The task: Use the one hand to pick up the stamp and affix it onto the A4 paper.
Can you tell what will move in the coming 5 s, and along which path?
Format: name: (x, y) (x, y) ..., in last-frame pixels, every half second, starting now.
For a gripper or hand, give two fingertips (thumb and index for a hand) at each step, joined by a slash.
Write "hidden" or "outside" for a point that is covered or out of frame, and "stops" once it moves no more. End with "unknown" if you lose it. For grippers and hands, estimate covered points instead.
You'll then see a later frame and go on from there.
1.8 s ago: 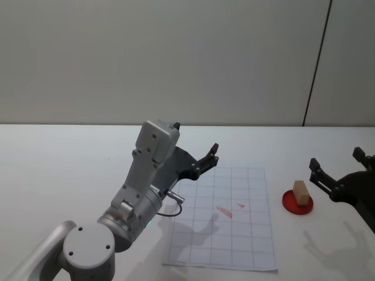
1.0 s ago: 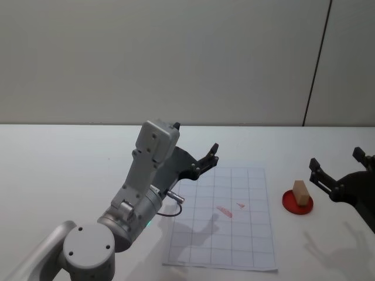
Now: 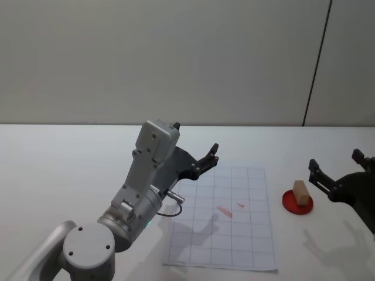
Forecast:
right robot hand: (312, 161)/(356, 150) (308, 171)/(351, 164) (301, 179)/(343, 174) (296, 183)/(337, 179) (290, 186)/(331, 183) (285, 189)/(325, 187) (285, 188)/(322, 187) (290, 187)/(316, 187) (296, 187)/(311, 187) stops
robot's right gripper: (311, 163)/(352, 153) (307, 173)/(347, 165) (300, 181)/(338, 175) (291, 182)/(328, 177) (287, 188)/(324, 184) (285, 190)/(321, 189) (283, 189)/(319, 188) (289, 188)/(312, 187) (297, 188)/(305, 188) (297, 188)/(305, 187) (298, 192)/(306, 192)

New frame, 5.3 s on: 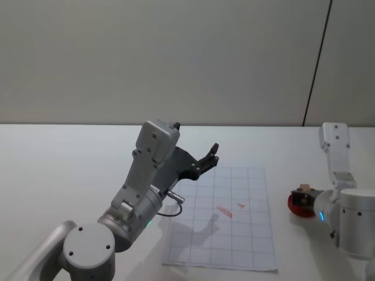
wooden block stamp: (306, 196) (298, 173) (277, 155) (260, 153) (252, 159) (246, 168) (244, 174) (243, 178) (244, 178) (244, 177) (252, 171)
right robot hand: (296, 191)/(312, 191) (291, 168)/(305, 168) (270, 150)/(284, 149) (252, 148)/(266, 147) (244, 154)/(258, 153) (237, 165)/(252, 162) (235, 171)/(250, 169) (235, 174)/(249, 172) (236, 174)/(249, 172) (236, 173)/(250, 171) (244, 167)/(258, 165)
robot's right gripper: (297, 192)/(306, 192) (290, 168)/(299, 168) (270, 150)/(278, 150) (251, 147)/(259, 146) (243, 154)/(251, 153) (238, 163)/(246, 162) (236, 170)/(243, 169) (236, 175)/(243, 174) (236, 176)/(243, 175) (237, 174)/(244, 173) (235, 158)/(243, 157)

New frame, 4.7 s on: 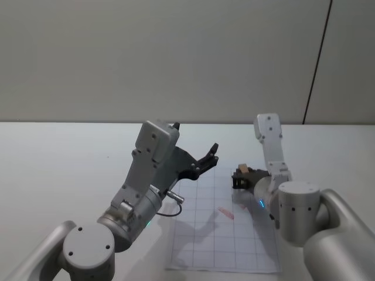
wooden block stamp: (244, 176) (258, 167) (271, 158) (289, 165) (310, 183) (313, 189) (311, 191) (309, 193) (308, 197) (308, 200) (308, 200)
right robot hand: (236, 173)/(250, 170) (250, 163)/(264, 161) (263, 153)/(278, 151) (282, 160)/(296, 158) (303, 178)/(317, 177) (305, 184)/(320, 182) (304, 186)/(318, 185) (302, 189)/(316, 187) (295, 189)/(319, 186) (288, 186)/(321, 181) (281, 174)/(318, 168)
robot's right gripper: (237, 172)/(244, 171) (235, 146)/(243, 145) (253, 138)/(261, 138) (287, 165)/(295, 164) (302, 179)/(310, 177) (308, 190)/(316, 189) (305, 191)/(313, 189) (301, 190)/(309, 188) (295, 190)/(311, 187) (286, 190)/(318, 185) (278, 175)/(313, 170)

